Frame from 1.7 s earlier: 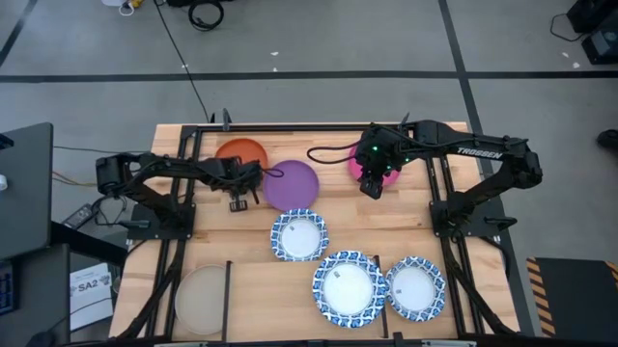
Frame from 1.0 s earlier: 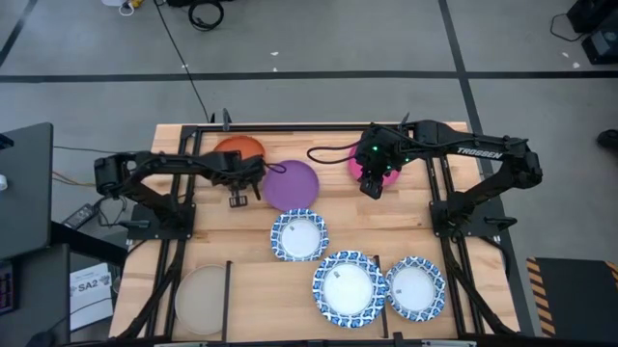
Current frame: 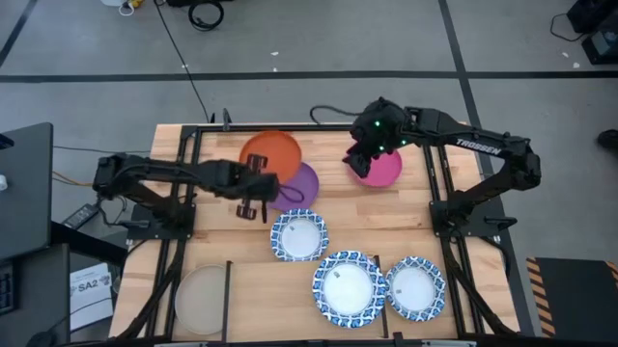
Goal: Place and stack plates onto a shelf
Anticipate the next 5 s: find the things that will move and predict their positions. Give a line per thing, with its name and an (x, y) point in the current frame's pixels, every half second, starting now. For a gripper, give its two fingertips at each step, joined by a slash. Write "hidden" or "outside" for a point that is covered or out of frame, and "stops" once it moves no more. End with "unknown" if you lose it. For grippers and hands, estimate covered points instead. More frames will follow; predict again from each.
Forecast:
orange plate: (270, 159) (273, 163) (276, 168) (280, 170) (282, 170) (283, 168) (285, 169) (287, 167) (290, 156) (289, 164) (284, 193)
robot's left gripper: (263, 186)/(263, 186) (266, 194)/(265, 195) (266, 197)/(266, 197) (268, 197)/(268, 197) (270, 197)/(270, 197) (270, 193)/(270, 194) (274, 189)/(272, 196) (275, 187)/(272, 196) (274, 193)/(271, 200) (249, 194)/(249, 203) (219, 180)/(223, 190)
robot's right gripper: (342, 162)/(346, 154) (329, 151)/(334, 147) (303, 152)/(308, 148) (304, 153)/(309, 149) (306, 155)/(309, 152) (308, 154)/(308, 153) (308, 154)/(308, 153) (309, 149)/(309, 149) (313, 140)/(313, 140) (311, 145)/(311, 144) (301, 173)/(301, 172)

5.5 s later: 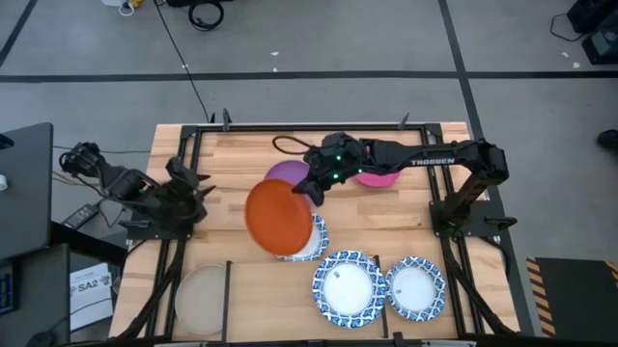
orange plate: (278, 217) (277, 229) (275, 247) (272, 275) (273, 288) (277, 292) stops
robot's right gripper: (293, 191)/(293, 191) (288, 209)/(288, 209) (288, 207)/(289, 207) (276, 243)/(276, 242) (276, 251)/(276, 250) (280, 255)/(280, 254) (279, 256)/(279, 255) (279, 257)/(279, 256) (281, 260)/(280, 258) (279, 259)/(279, 257) (275, 259)/(275, 252)

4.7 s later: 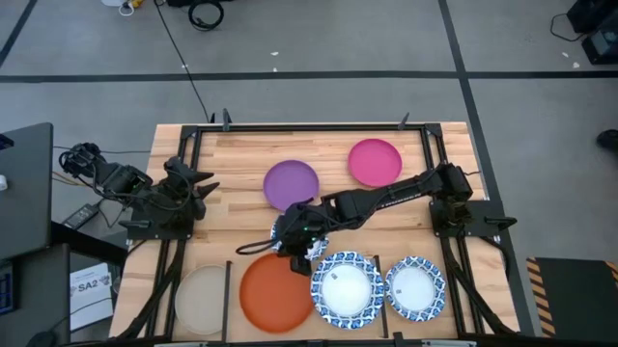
robot's left gripper: (215, 175)/(220, 183) (215, 175)/(220, 183) (215, 175)/(220, 183) (221, 172)/(225, 180) (244, 157)/(249, 164) (259, 152)/(265, 156) (263, 168)/(268, 172) (261, 180)/(268, 183) (261, 187)/(268, 190) stops
robot's right gripper: (278, 257)/(278, 255) (271, 257)/(271, 250) (274, 249)/(274, 242) (305, 237)/(304, 228) (331, 223)/(331, 215) (355, 178)/(356, 172) (357, 167)/(360, 162) stops

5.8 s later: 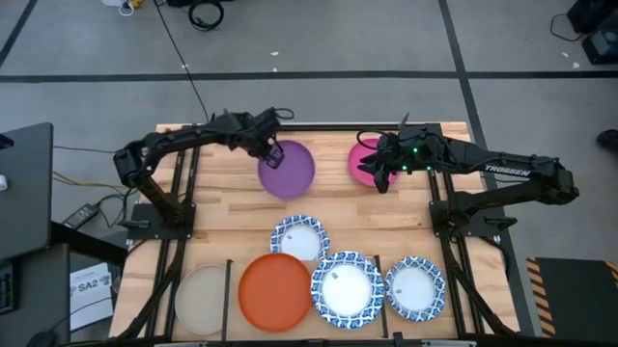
purple plate: (286, 170) (284, 156) (279, 151) (276, 180) (271, 229) (268, 267) (269, 286) (270, 287) (272, 288) stops
robot's left gripper: (265, 152)/(266, 152) (263, 137)/(264, 137) (254, 122)/(255, 123) (259, 149)/(260, 150) (263, 195)/(263, 196) (263, 228)/(263, 229) (268, 248)/(268, 250) (273, 246)/(273, 247) (278, 248)/(278, 249) stops

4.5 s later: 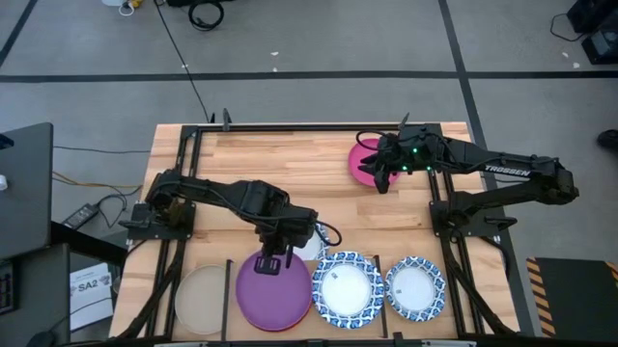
robot's left gripper: (281, 251)/(281, 252) (281, 250)/(281, 251) (282, 248)/(281, 249) (280, 245)/(279, 252) (280, 242)/(278, 254) (281, 242)/(279, 254) (283, 236)/(280, 248) (295, 179)/(295, 189) (299, 156)/(301, 165) (297, 184)/(299, 192) (298, 200)/(299, 208)

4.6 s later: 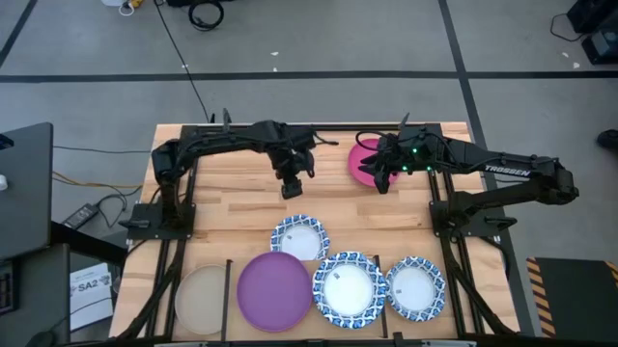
blue-patterned paper plate: (300, 242) (300, 242) (300, 242) (300, 242) (304, 235) (315, 220) (325, 204) (335, 197) (345, 190) stops
robot's left gripper: (295, 188)/(297, 196) (298, 201)/(300, 209) (297, 210)/(298, 218) (292, 218)/(293, 226) (292, 218)/(293, 223) (296, 207)/(297, 207) (313, 188)/(313, 188) (325, 176)/(325, 176) (334, 171)/(334, 171) stops
robot's right gripper: (358, 168)/(360, 163) (358, 168)/(360, 163) (358, 168)/(360, 163) (358, 168)/(360, 163) (358, 168)/(360, 163) (358, 166)/(361, 161) (355, 163)/(359, 158) (348, 167)/(351, 162) (349, 165)/(352, 160) (345, 161)/(348, 156) (350, 169)/(353, 164)

